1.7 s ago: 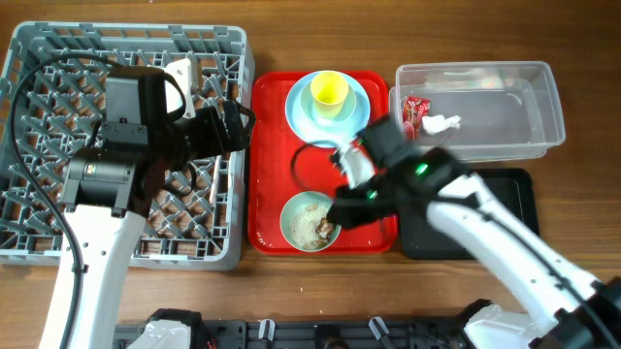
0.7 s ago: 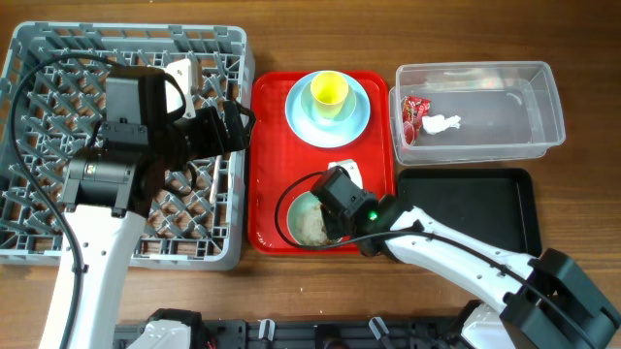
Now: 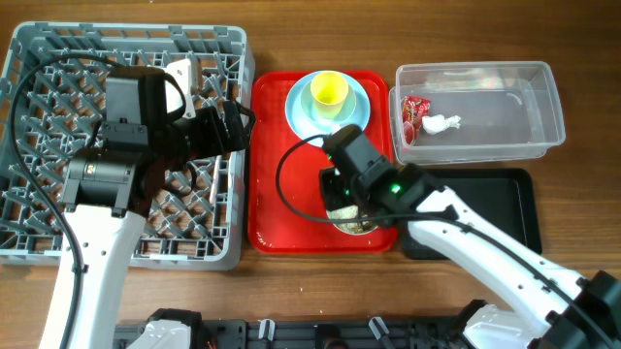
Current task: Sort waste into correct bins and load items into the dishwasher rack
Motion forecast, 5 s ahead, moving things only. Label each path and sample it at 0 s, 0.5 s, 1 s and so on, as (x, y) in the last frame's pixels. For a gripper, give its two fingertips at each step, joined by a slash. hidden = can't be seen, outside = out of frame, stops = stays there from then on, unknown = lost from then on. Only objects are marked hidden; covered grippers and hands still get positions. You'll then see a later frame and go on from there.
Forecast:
green bowl: (354, 207) (356, 207) (395, 199) (436, 188) (452, 190) (458, 191) (458, 185) (458, 180) (414, 179) (301, 214) (278, 222)
rice and food scraps: (355, 214) (357, 214) hidden (456, 201) (464, 217) (472, 228) (470, 221) (469, 218) (470, 214) stops
robot's right gripper: (322, 182)/(338, 179) (324, 217)/(330, 215) (365, 196)/(365, 196) (437, 175)/(437, 175) (447, 183)/(447, 183) (463, 178)/(463, 178) (466, 171)/(466, 171) (464, 173)/(464, 173) (412, 177)/(413, 177) (321, 206)/(324, 205) (400, 157)/(436, 155)

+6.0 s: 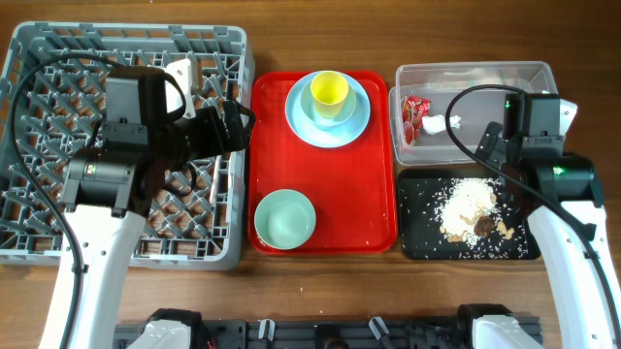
green bowl: (285, 219) (285, 219) (285, 219) (274, 209) (252, 200) (206, 192) (206, 193) (206, 193) (204, 194) (200, 195) (198, 195)
robot's left gripper: (205, 125)/(252, 116) (231, 146)/(247, 142) (300, 228)/(314, 231) (306, 232)/(307, 232) (243, 199)/(243, 199) (200, 178)/(200, 178) (134, 183)/(138, 158) (223, 180)/(223, 180) (215, 200)/(215, 200) (206, 116)/(214, 112) (357, 86)/(362, 86)

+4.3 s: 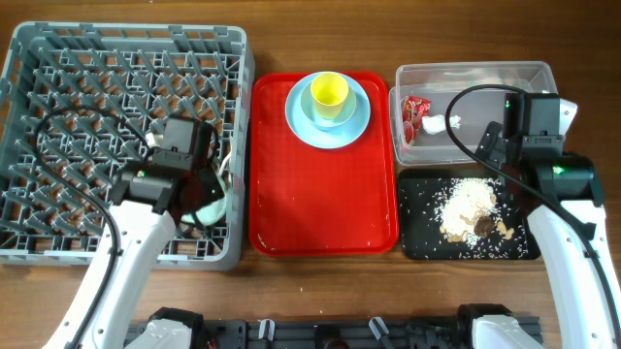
yellow cup: (329, 93) (329, 93) hidden hidden (287, 42) (259, 59) (233, 79) (222, 93) (215, 102) hidden hidden
robot's left gripper: (193, 193)/(197, 192) (324, 63)/(332, 62) (348, 81)/(356, 82) (347, 92)/(347, 92) (344, 92)/(344, 92) (233, 37)/(233, 37) (203, 81)/(207, 74) (196, 54)/(196, 54) (220, 101)/(221, 101) (197, 72)/(216, 68) (322, 105)/(335, 105)
robot's right gripper: (501, 142)/(556, 164) (500, 142)/(556, 163) (501, 142)/(556, 164) (501, 142)/(556, 164) (501, 142)/(556, 164) (485, 141)/(539, 162) stops

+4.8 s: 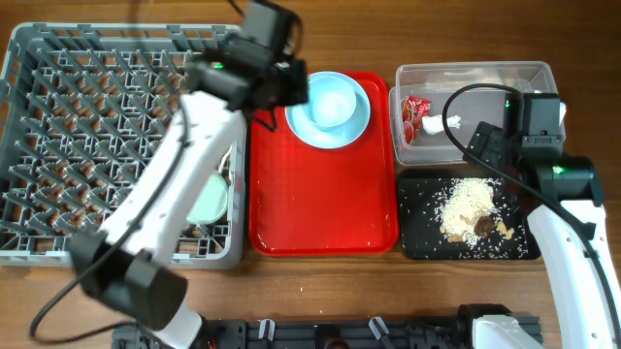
light blue bowl: (328, 103) (328, 103) (328, 103) (264, 111) (206, 120) (194, 119) (212, 124) (201, 139) (201, 139) (201, 139) hidden
light blue plate: (328, 110) (328, 110) (328, 110) (328, 110) (328, 110) (328, 110) (328, 110) (328, 110) (328, 110) (328, 110) (278, 38)
robot's left gripper: (288, 85)/(295, 84) (348, 98)/(365, 99) (354, 111)/(355, 112) (209, 71)/(209, 71) (202, 106)/(202, 106) (179, 102)/(179, 101) (198, 109)/(198, 108) (148, 114)/(153, 86) (286, 96)/(303, 95) (288, 126)/(300, 124) (213, 40)/(213, 40)

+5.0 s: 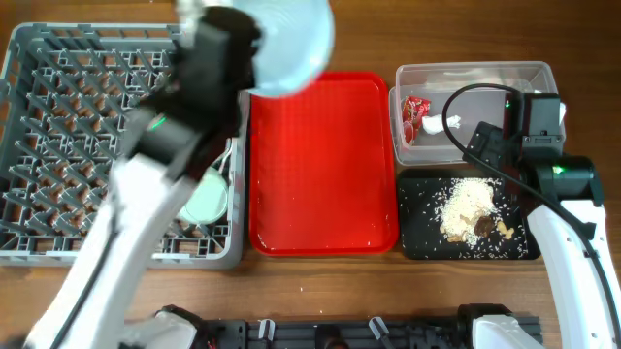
light blue plate: (278, 38) hidden (163, 105) (153, 113) stops
robot's left gripper: (213, 40)/(213, 40) (92, 58)/(92, 58) (155, 76)/(158, 78) (208, 96)/(239, 102) (207, 98)/(254, 92) (207, 98)/(254, 92) (207, 98)/(254, 92) (208, 98)/(254, 92) (208, 98)/(254, 92) (202, 96)/(251, 91) (123, 228)/(192, 242)
robot's right gripper: (484, 141)/(539, 162) (484, 141)/(539, 162) (484, 141)/(539, 162) (484, 141)/(539, 162) (484, 141)/(539, 162) (482, 137)/(541, 158) (524, 166)/(580, 174) (431, 177)/(476, 177) (434, 180)/(486, 174) stops

